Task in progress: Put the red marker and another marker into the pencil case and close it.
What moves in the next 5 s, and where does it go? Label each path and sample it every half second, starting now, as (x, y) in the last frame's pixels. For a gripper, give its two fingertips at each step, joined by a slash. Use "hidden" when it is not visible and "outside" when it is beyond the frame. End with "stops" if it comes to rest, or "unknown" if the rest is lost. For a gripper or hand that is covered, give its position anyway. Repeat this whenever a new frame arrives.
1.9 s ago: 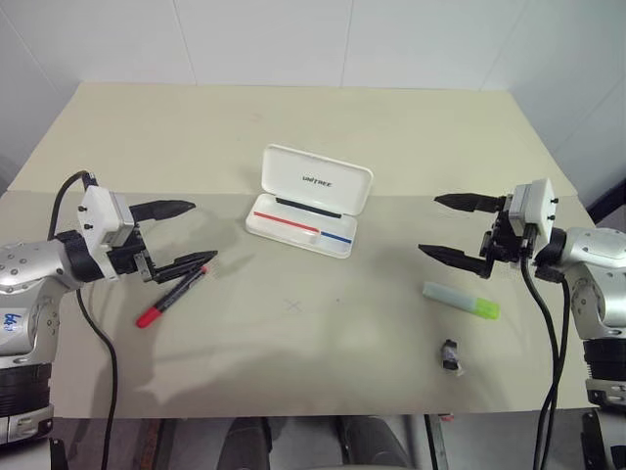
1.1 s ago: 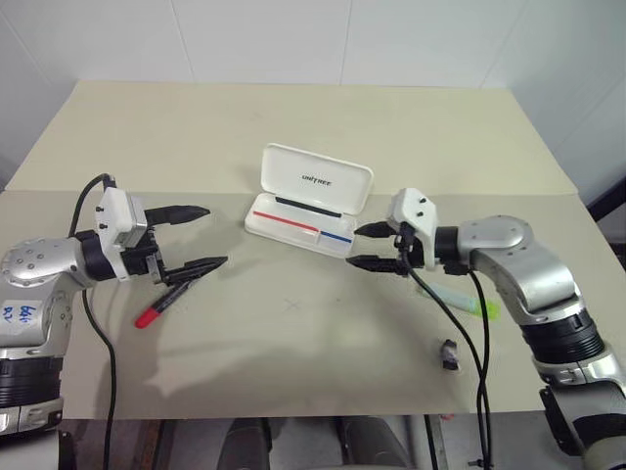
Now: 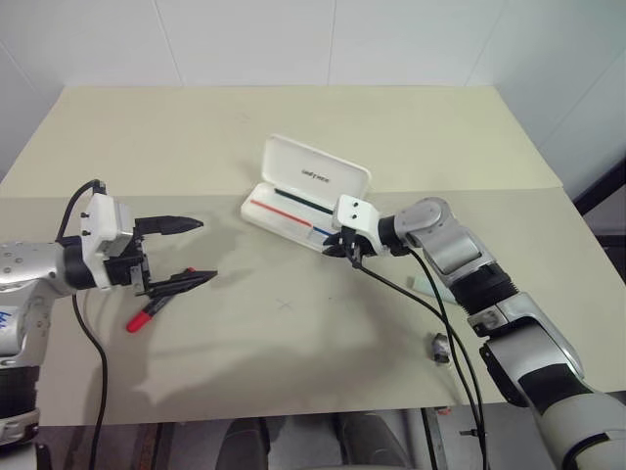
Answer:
white pencil case: (305, 196) (299, 205) (300, 250) (299, 262) (299, 262) (299, 262) (299, 262) (298, 262) (294, 259) (306, 262) (313, 259)
red and black marker: (160, 300) (158, 302) (158, 303) (158, 303) (158, 303) (158, 303) (161, 305) (171, 314) (159, 305) (190, 275) (290, 269)
small black wrapped eraser: (441, 349) (439, 348) (438, 348) (438, 348) (438, 348) (438, 348) (438, 348) (437, 346) (431, 341) (444, 353) (448, 352)
left gripper: (203, 223)/(218, 272) (184, 221)/(199, 269) (178, 230)/(191, 277) (175, 230)/(188, 278) (174, 231)/(187, 280) (163, 244)/(179, 291) (150, 261)/(174, 298) (170, 286)/(196, 313) (176, 289)/(184, 299) (206, 260)/(212, 275) (303, 259)/(307, 272)
right gripper: (323, 243)/(322, 253) (333, 253)/(332, 260) (344, 296)/(344, 302) (342, 302)/(345, 322) (338, 282)/(342, 317) (340, 240)/(341, 298) (366, 205)/(360, 266) (366, 210)/(357, 269) (377, 206)/(365, 265) (385, 208)/(373, 262) (413, 231)/(399, 287)

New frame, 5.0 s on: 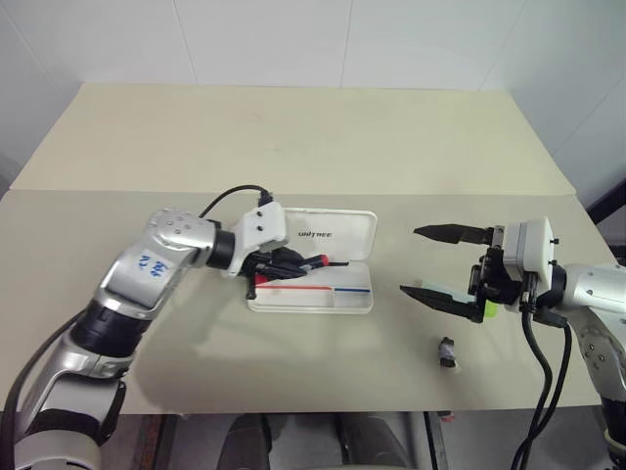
red and black marker: (290, 269) (299, 272) (308, 275) (314, 276) (314, 276) (308, 275) stops
green highlighter: (459, 300) (459, 300) (459, 300) (459, 300) (459, 300) (451, 294) (440, 273) (354, 275) (301, 295) (290, 290) (286, 296)
left gripper: (303, 259)/(307, 272) (321, 253)/(321, 281) (339, 247)/(336, 290) (314, 230)/(308, 285) (266, 229)/(263, 286) (247, 227)/(245, 284) (249, 220)/(249, 277) (231, 228)/(235, 281) (221, 237)/(226, 289) stops
right gripper: (413, 231)/(399, 287) (417, 233)/(402, 287) (421, 234)/(404, 287) (436, 247)/(422, 295) (460, 278)/(447, 320) (459, 286)/(450, 312) (450, 267)/(443, 286) (364, 266)/(358, 287) (312, 284)/(308, 307) (299, 279)/(296, 302) (294, 285)/(293, 307)

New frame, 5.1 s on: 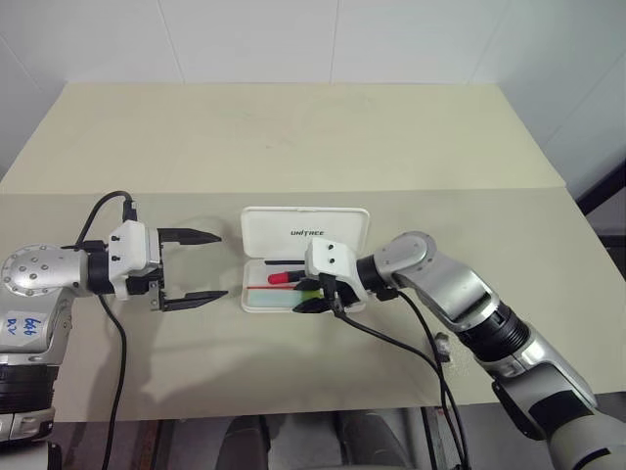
green highlighter: (286, 299) (290, 298) (295, 298) stops
small black wrapped eraser: (442, 348) (445, 349) (448, 352) (448, 352) (448, 352) (450, 352) (451, 351) (441, 302) (383, 286) (353, 292) (349, 297)
left gripper: (222, 239)/(229, 292) (237, 239)/(242, 294) (255, 240)/(259, 296) (312, 261)/(309, 319) (324, 261)/(315, 317) (317, 260)/(308, 315) (309, 255)/(303, 311) (300, 245)/(297, 302) (261, 242)/(263, 295) (244, 243)/(251, 295) (243, 240)/(251, 293)
right gripper: (293, 287)/(292, 309) (311, 273)/(310, 306) (332, 255)/(331, 304) (478, 262)/(447, 290) (490, 326)/(445, 335) (478, 346)/(434, 347) (460, 352)/(440, 355) (449, 303)/(439, 309) (389, 279)/(386, 293) (359, 284)/(357, 296) (348, 262)/(351, 292)

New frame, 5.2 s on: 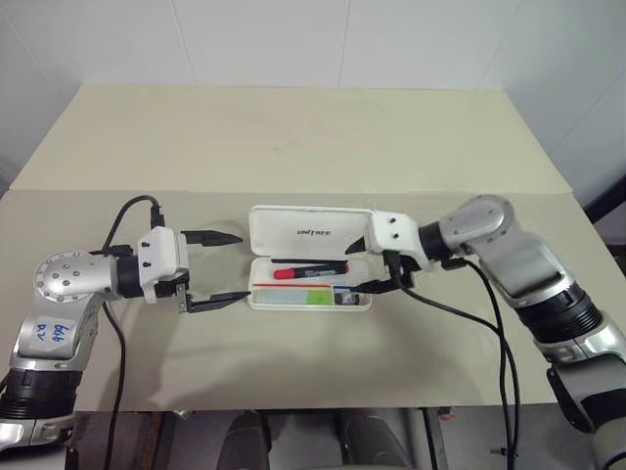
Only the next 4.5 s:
white pencil case: (313, 258) (310, 258) (311, 258) (313, 258) (312, 261) (312, 274) (314, 283) stops
left gripper: (243, 239)/(251, 292) (239, 221)/(248, 273) (237, 210)/(243, 244) (237, 205)/(237, 210) (249, 208)/(250, 214) (275, 241)/(275, 246) (298, 267)/(298, 271) (283, 255)/(288, 271) (249, 225)/(262, 261) (222, 207)/(241, 254)
right gripper: (344, 253)/(349, 290) (380, 228)/(377, 279) (401, 221)/(393, 276) (407, 226)/(398, 279) (407, 225)/(396, 277) (406, 224)/(393, 276) (399, 221)/(385, 275) (402, 219)/(388, 272) (414, 217)/(400, 268) (429, 218)/(418, 268)

